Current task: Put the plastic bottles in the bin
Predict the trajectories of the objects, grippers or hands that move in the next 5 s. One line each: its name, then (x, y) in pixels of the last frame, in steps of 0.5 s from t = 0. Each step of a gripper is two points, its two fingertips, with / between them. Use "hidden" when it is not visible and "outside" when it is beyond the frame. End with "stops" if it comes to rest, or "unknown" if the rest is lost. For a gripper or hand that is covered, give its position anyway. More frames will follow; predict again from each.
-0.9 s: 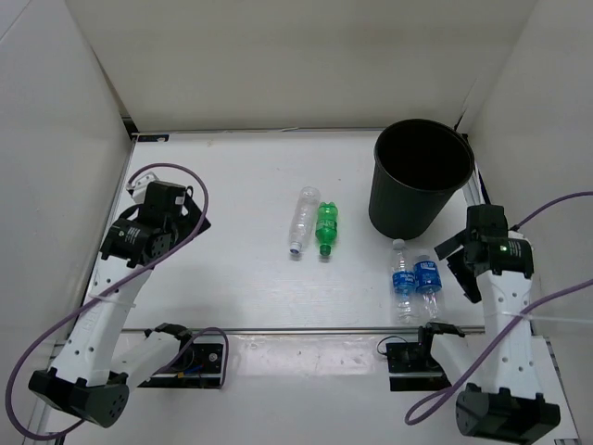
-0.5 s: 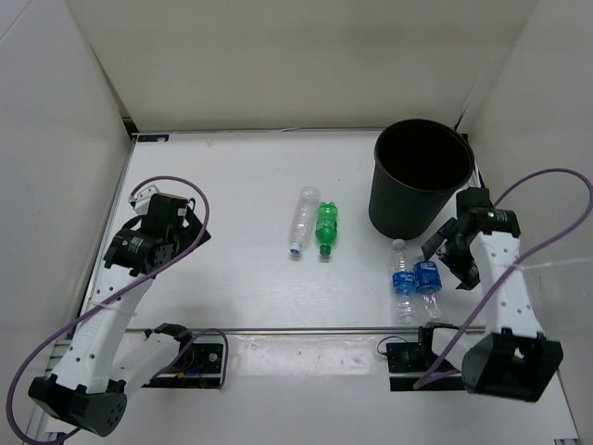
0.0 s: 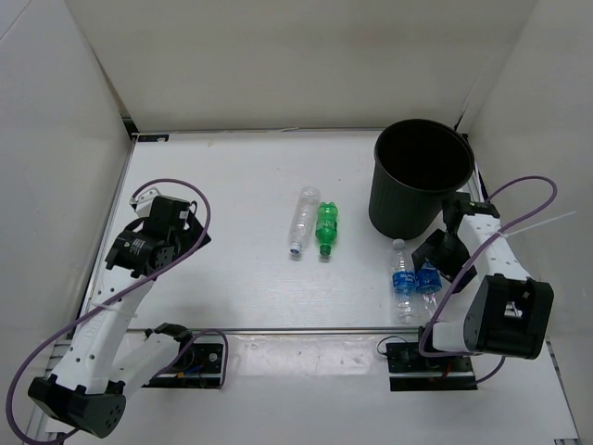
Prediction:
blue-label water bottle: (429, 286) (432, 290) (429, 290) (461, 172) (436, 155) hidden hidden hidden hidden hidden hidden
blue-label water bottle: (403, 283) (396, 281) (382, 272) (384, 273) (384, 273) (384, 273) (384, 273) (382, 275) (385, 268) (440, 139) (431, 153)
robot's left gripper: (170, 258)/(201, 237) (171, 259)/(202, 239) (171, 260)/(202, 240) (178, 258)/(209, 239) (179, 250)/(211, 233) (186, 249)/(217, 233) (188, 252)/(220, 236) (184, 255)/(217, 239) (181, 259)/(214, 242) (195, 239)/(225, 222) (226, 188)/(257, 179)
robot's right gripper: (419, 274)/(447, 295) (420, 285)/(439, 305) (423, 287)/(434, 302) (461, 161)/(467, 182) (437, 125)/(457, 156) (426, 185)/(445, 217) (393, 248)/(408, 280) (385, 261)/(400, 291) (388, 268)/(400, 289) (458, 117)/(473, 142) (443, 118)/(473, 141)

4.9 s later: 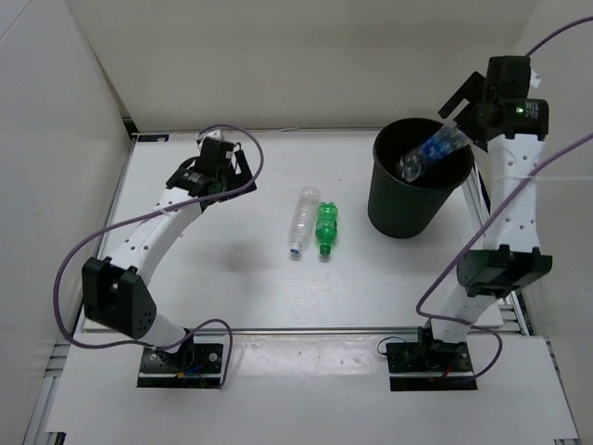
blue-label water bottle: (434, 152) (419, 161) (407, 168) (407, 167) (407, 166) (407, 166) (408, 166) (424, 172) (429, 173) stops
clear unlabeled bottle: (304, 221) (303, 221) (303, 215) (308, 180) (317, 71) (389, 117) (406, 143) (404, 158) stops
green plastic bottle: (326, 228) (326, 228) (327, 228) (335, 230) (335, 229) (324, 224) (319, 222) (317, 221) (314, 221) (339, 132) (390, 90)
robot's left gripper: (220, 196)/(251, 185) (266, 195)/(293, 193) (299, 202)/(323, 204) (307, 214)/(313, 213) (317, 46)/(329, 45) (394, 98)/(405, 98) (371, 104)/(398, 113) (302, 188)/(326, 196) (305, 211)/(328, 216) (323, 156)/(342, 160) (387, 54)/(407, 65)
robot's right gripper: (446, 116)/(475, 139) (435, 134)/(467, 157) (428, 160)/(461, 182) (430, 169)/(464, 191) (440, 172)/(474, 197) (475, 148)/(510, 178) (470, 165)/(505, 193) (456, 171)/(491, 197) (450, 170)/(486, 195) (448, 172)/(483, 196) (456, 169)/(492, 194)

